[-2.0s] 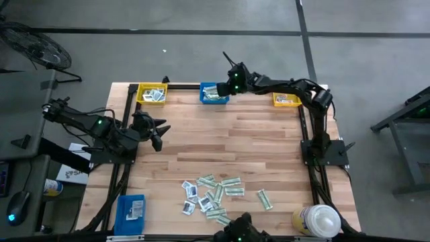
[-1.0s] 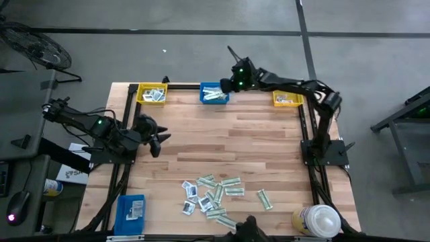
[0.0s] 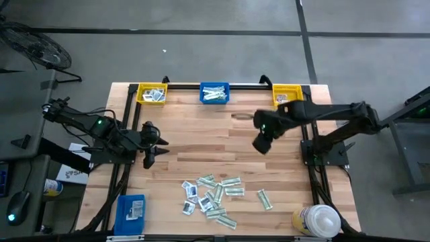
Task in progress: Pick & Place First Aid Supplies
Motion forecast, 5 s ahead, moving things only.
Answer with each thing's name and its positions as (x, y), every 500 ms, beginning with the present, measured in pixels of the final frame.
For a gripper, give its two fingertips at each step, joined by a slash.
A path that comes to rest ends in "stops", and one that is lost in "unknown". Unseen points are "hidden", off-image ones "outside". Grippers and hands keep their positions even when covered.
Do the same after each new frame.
green-and-white wrapped bandage: (265, 199) (265, 199) (265, 199) (265, 199) hidden hidden hidden hidden (243, 157) (227, 124) (219, 99)
robot's left gripper: (168, 143)/(169, 150) (168, 143)/(169, 150) (168, 142)/(170, 149) (168, 142)/(170, 148) (168, 141)/(170, 148) (168, 142)/(170, 148) (167, 142)/(169, 148) (167, 142)/(169, 148) (171, 140)/(174, 146) (170, 128)/(173, 134) (157, 115)/(160, 122)
robot's right gripper: (260, 141)/(264, 137) (263, 169)/(262, 163) (261, 190)/(258, 184) (266, 195)/(262, 188) (264, 197)/(260, 190) (261, 197)/(257, 190) (257, 195)/(255, 192) (255, 194)/(255, 193) (242, 162)/(242, 162) (229, 124)/(229, 124) (220, 96)/(220, 96)

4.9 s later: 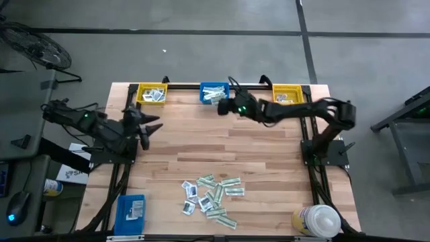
robot's left gripper: (160, 117)/(163, 124) (152, 112)/(154, 118) (153, 115)/(155, 122) (153, 115)/(155, 122) (153, 117)/(155, 124) (152, 114)/(154, 120) (151, 112)/(154, 118) (151, 112)/(154, 118) (152, 117)/(154, 123) (153, 123)/(155, 129) (153, 125)/(154, 131)
robot's right gripper: (221, 100)/(222, 100) (213, 89)/(213, 89) (216, 87)/(217, 87) (213, 88)/(217, 89) (219, 101)/(223, 100) (234, 139)/(239, 136) (238, 162)/(243, 160) (237, 175)/(242, 173) (240, 180)/(245, 179) (236, 186)/(241, 185) (237, 183)/(241, 182)

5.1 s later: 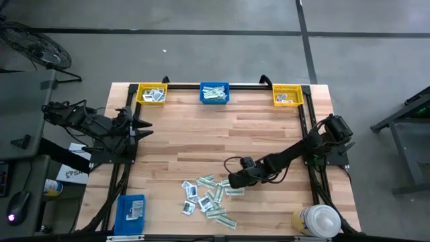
green-and-white wrapped bandage: (230, 182) (230, 180) (229, 166) (227, 133) (225, 101) (222, 86) (214, 87) (214, 90) stops
robot's left gripper: (153, 125)/(154, 131) (152, 125)/(154, 132) (152, 127)/(153, 134) (152, 128)/(153, 134) (153, 122)/(155, 128) (152, 113)/(154, 118) (151, 112)/(154, 117) (151, 111)/(154, 117) (152, 115)/(155, 120) (153, 119)/(155, 125) (161, 132)/(162, 139)
robot's right gripper: (238, 183)/(241, 182) (241, 181)/(241, 181) (236, 170)/(236, 170) (225, 143)/(225, 143) (224, 104)/(224, 104) (227, 90)/(227, 90) (221, 91)/(221, 91) (220, 90)/(220, 90) (219, 89)/(222, 90) (229, 110)/(233, 109) (240, 140)/(245, 139)

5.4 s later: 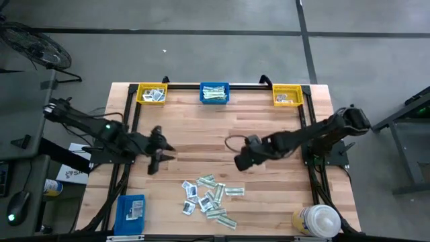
robot's left gripper: (174, 149)/(174, 156) (209, 166)/(208, 173) (228, 185)/(228, 186) (230, 191)/(230, 191) stops
robot's right gripper: (244, 162)/(249, 161) (252, 177)/(256, 175) (261, 182)/(264, 180) (266, 181)/(267, 180) (265, 181)/(266, 180) (257, 187)/(258, 186) (244, 197)/(249, 194) (240, 200)/(246, 197) (238, 195)/(244, 193) (239, 195)/(242, 193) (241, 194)/(241, 194)

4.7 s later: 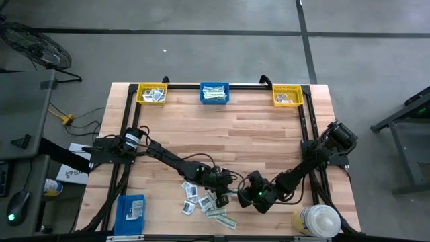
green-and-white wrapped bandage: (234, 192) (235, 192) (236, 189) (232, 170) (223, 136) (217, 106) (213, 90) (212, 87) (213, 90) stops
robot's left gripper: (227, 190)/(227, 190) (227, 190)/(227, 191) (218, 167)/(218, 169) (187, 140)/(188, 142) (170, 137)/(171, 139) (159, 131)/(159, 133) (158, 129)/(158, 131) (157, 124)/(158, 126) (156, 119)/(157, 121) (157, 123)/(157, 124) (158, 130)/(158, 132)
robot's right gripper: (240, 193)/(241, 193) (241, 194)/(241, 194) (240, 194)/(240, 194) (237, 175)/(237, 175) (227, 140)/(227, 140) (225, 102)/(225, 102) (216, 88)/(216, 88) (217, 88)/(217, 88) (218, 90)/(219, 90) (220, 87)/(225, 87) (230, 94)/(236, 93)

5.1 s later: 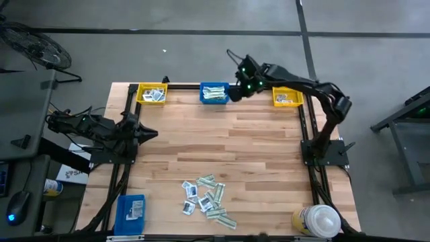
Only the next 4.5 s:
robot's left gripper: (158, 132)/(158, 134) (159, 143)/(158, 145) (169, 152)/(169, 154) (191, 170)/(192, 172) (198, 176)/(198, 177) (198, 175)/(198, 177) (196, 175)/(197, 177) (195, 175)/(196, 177) (194, 177)/(195, 178) (187, 168)/(187, 170)
robot's right gripper: (230, 100)/(236, 98) (225, 138)/(230, 132) (225, 160)/(231, 154) (227, 177)/(233, 171) (216, 177)/(222, 172) (212, 178)/(217, 173) (209, 182)/(214, 178) (213, 177)/(213, 177) (213, 172)/(213, 172) (213, 152)/(213, 152)

